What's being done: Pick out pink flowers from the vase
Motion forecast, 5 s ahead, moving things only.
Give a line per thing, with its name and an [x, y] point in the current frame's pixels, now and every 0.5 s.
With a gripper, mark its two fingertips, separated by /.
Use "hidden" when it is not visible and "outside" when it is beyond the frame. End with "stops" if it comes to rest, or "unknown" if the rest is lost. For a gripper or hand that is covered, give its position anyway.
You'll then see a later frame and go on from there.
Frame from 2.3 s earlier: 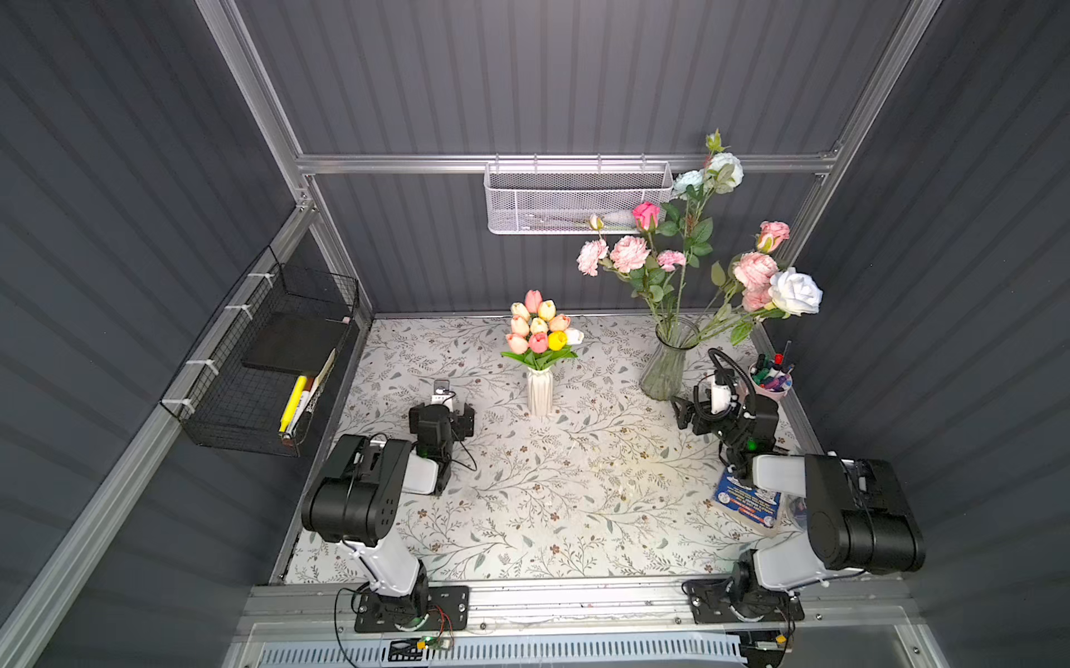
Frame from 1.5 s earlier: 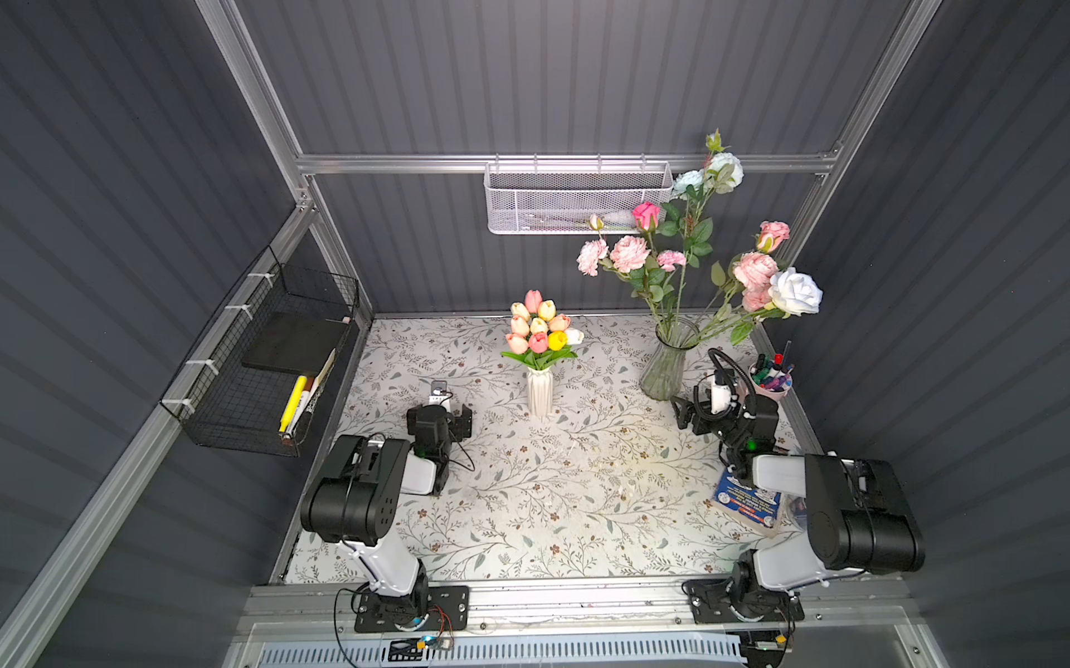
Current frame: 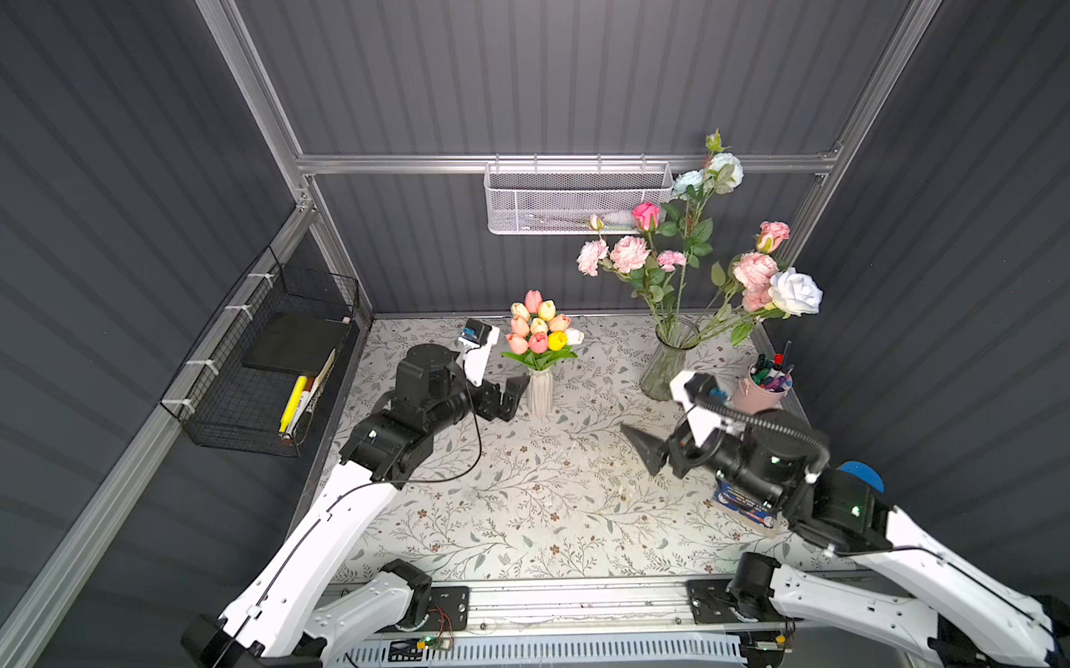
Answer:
robot's left gripper: [483, 359]/[526, 378] [474, 376]/[517, 386] [489, 382]/[528, 399] [511, 395]/[543, 414] [522, 380]/[551, 400] [492, 373]/[527, 389] [474, 390]/[511, 406] [478, 391]/[516, 410] stops
robot's right gripper: [623, 425]/[661, 387] [639, 402]/[684, 382] [608, 407]/[649, 377] [598, 400]/[636, 369] [597, 392]/[625, 364] [545, 386]/[560, 363] [534, 364]/[547, 353] [532, 356]/[539, 350] [531, 346]/[535, 343] [531, 344]/[531, 344] [537, 330]/[537, 330]

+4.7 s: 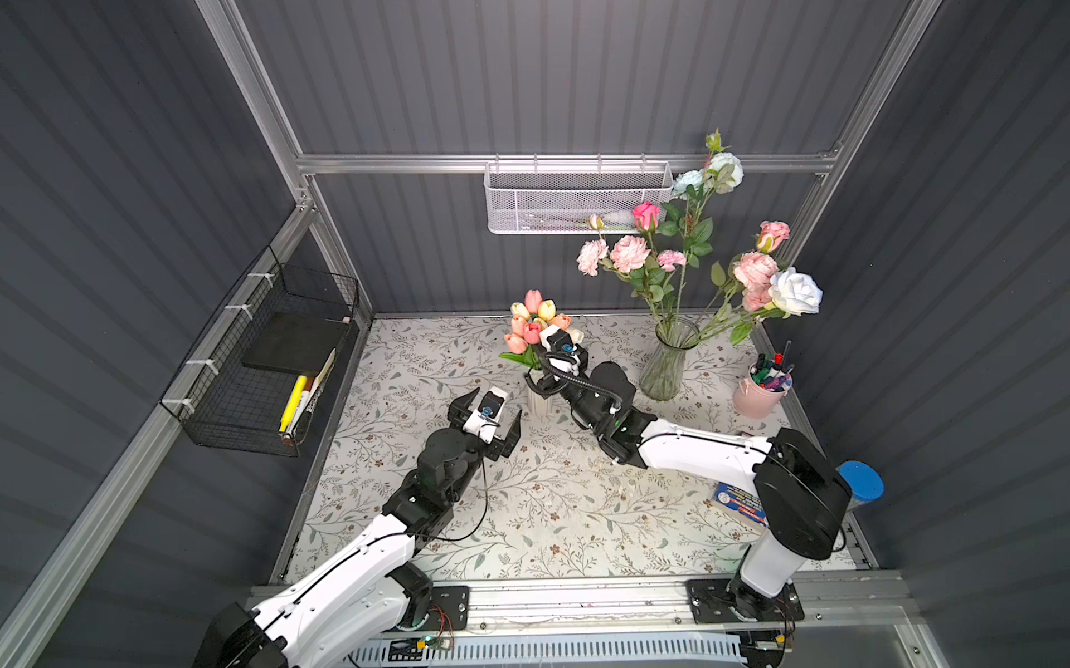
pink tulip: [535, 354] [537, 344] [543, 325] [548, 306] [597, 309] [643, 397] [612, 469] [611, 486] [629, 488] [629, 482] [631, 477]
robot's right gripper: [531, 340]/[532, 340] [534, 328]/[534, 328] [536, 297]/[537, 296] [548, 286]/[549, 285] [616, 279]/[616, 279] [654, 367]/[654, 367] [609, 417]/[609, 417] [611, 444]/[611, 444] [618, 445]/[618, 445] [621, 440]/[621, 440] [620, 433]/[626, 434]

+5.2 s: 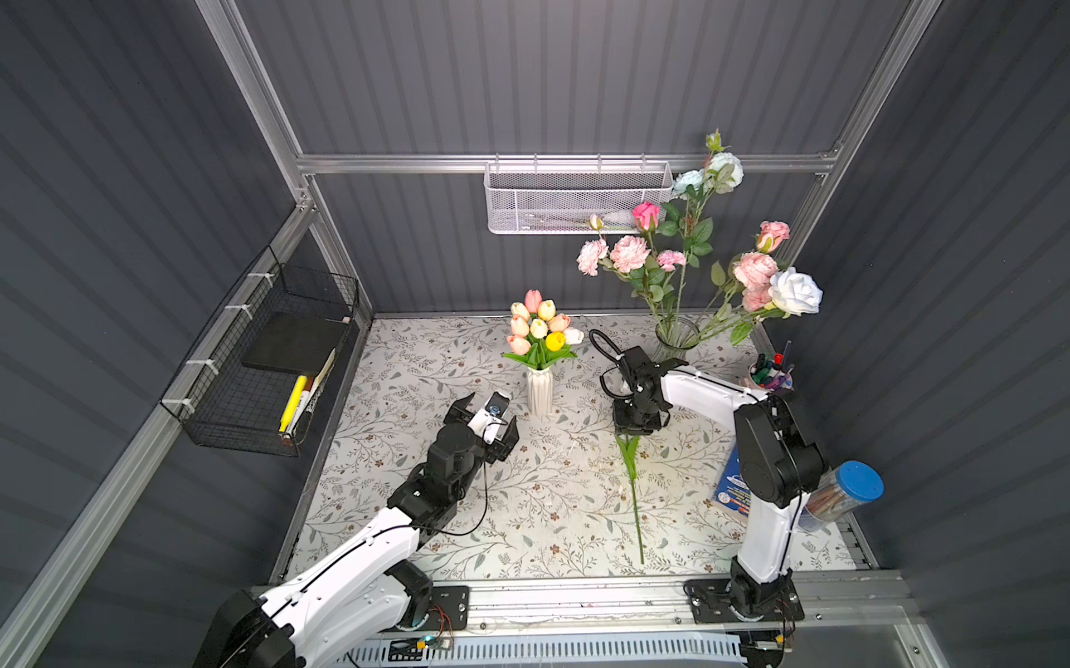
pale pink tulip: [525, 359] [525, 359] [525, 359] [525, 359] [525, 359] [525, 359] [525, 359] [526, 358] [526, 355] [521, 337] [503, 297]
robot's left gripper: [476, 395]/[513, 417] [476, 396]/[513, 417] [482, 396]/[519, 420] [501, 376]/[528, 396] [518, 362]/[533, 374] [519, 354]/[531, 363] [522, 349]/[533, 357] [525, 346]/[529, 348] [526, 344]/[528, 345] [522, 327]/[523, 328] [503, 279]/[505, 280]
robot's right gripper: [616, 432]/[629, 433] [630, 427]/[642, 429] [626, 409]/[636, 405] [598, 394]/[608, 385] [602, 400]/[611, 391] [602, 402]/[612, 393] [605, 404]/[614, 395] stops

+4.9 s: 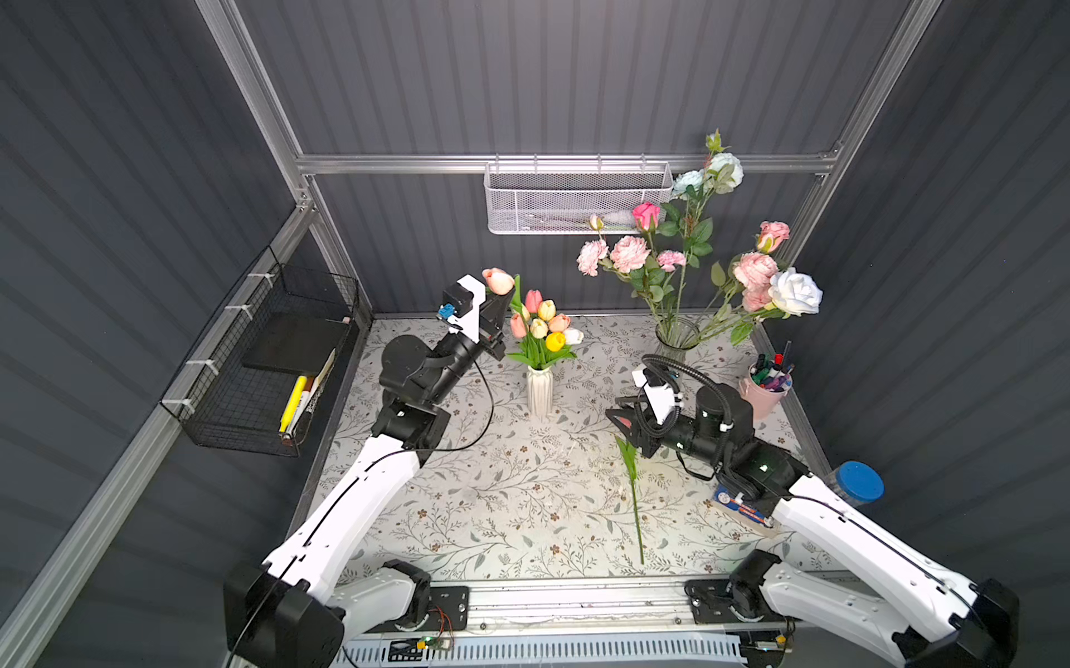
pale pink tulip: [512, 304] [475, 281] [468, 321] [492, 423] [497, 467] stops
robot's left gripper: [510, 286]/[511, 287] [452, 270]/[454, 271] [475, 295]/[477, 296] [487, 396]/[489, 396] [498, 420]/[499, 420] [508, 432]/[510, 431] [495, 419]/[512, 415] [468, 379]/[492, 384] [506, 362]/[524, 377] [517, 349]/[527, 357] [519, 343]/[529, 350]
robot's right gripper: [607, 411]/[617, 401] [622, 409]/[633, 399] [642, 400]/[655, 392] [652, 400]/[667, 396] [655, 407]/[670, 403] [654, 410]/[669, 406] [649, 412]/[664, 408] [647, 412]/[662, 408] [638, 412]/[652, 407] stops

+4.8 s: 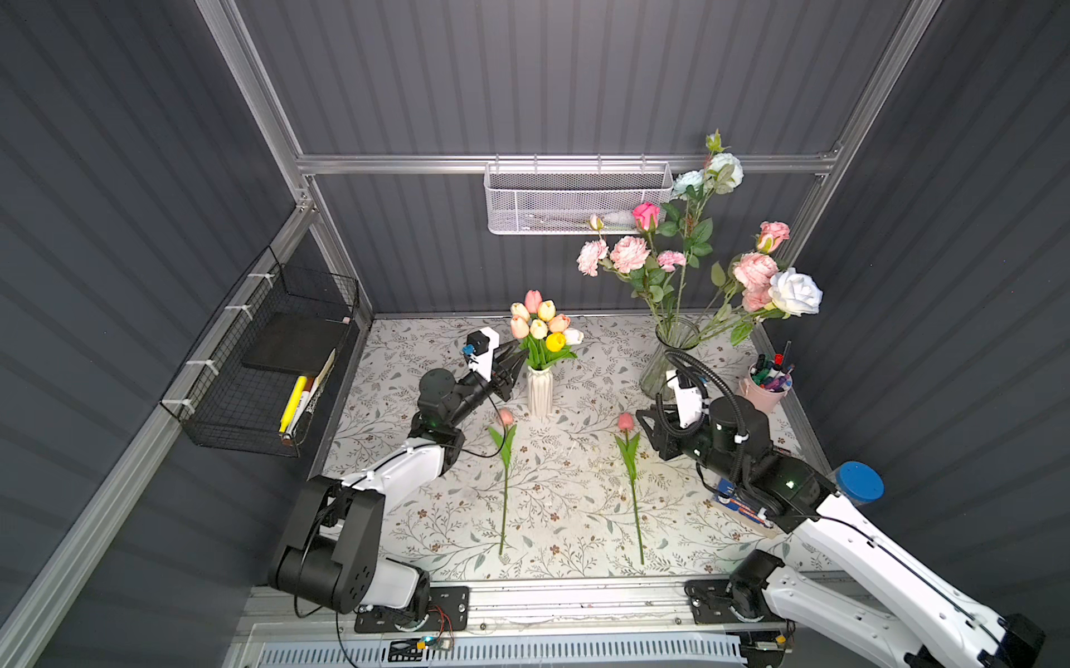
pale pink tulip: [525, 344] [525, 344] [526, 343] [527, 341] [521, 314] [500, 265] [448, 257] [488, 349] [517, 454] [523, 468] [532, 469]
robot's left gripper: [518, 342]/[528, 349] [520, 339]/[530, 345] [522, 332]/[528, 336] [525, 334]/[526, 334] [518, 301]/[519, 302] [499, 242]/[501, 243] [421, 207]/[423, 208] [475, 310]/[476, 310] [513, 406]/[514, 406] [520, 425]/[521, 425] [532, 427]/[535, 427]

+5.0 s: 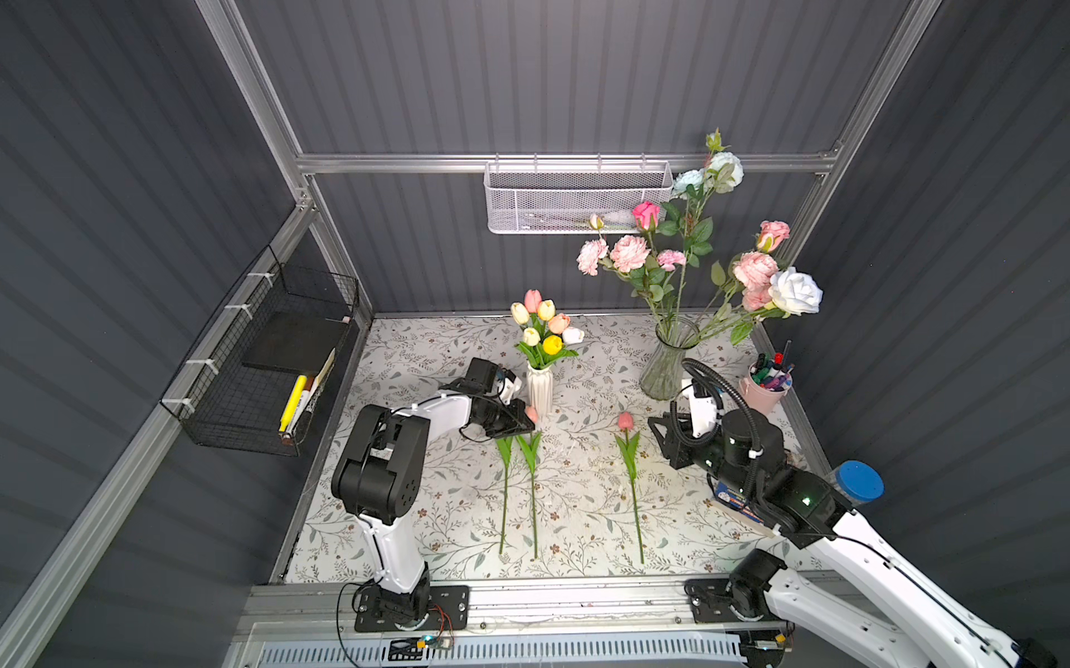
robot's left gripper: [532, 427]/[534, 427] [525, 423]/[537, 421] [507, 412]/[536, 415] [531, 406]/[572, 414] [525, 393]/[565, 396] [528, 386]/[567, 386] [521, 379]/[556, 377] [521, 372]/[550, 370] [527, 369]/[551, 369] [543, 368]/[564, 377] [561, 374]/[573, 393]

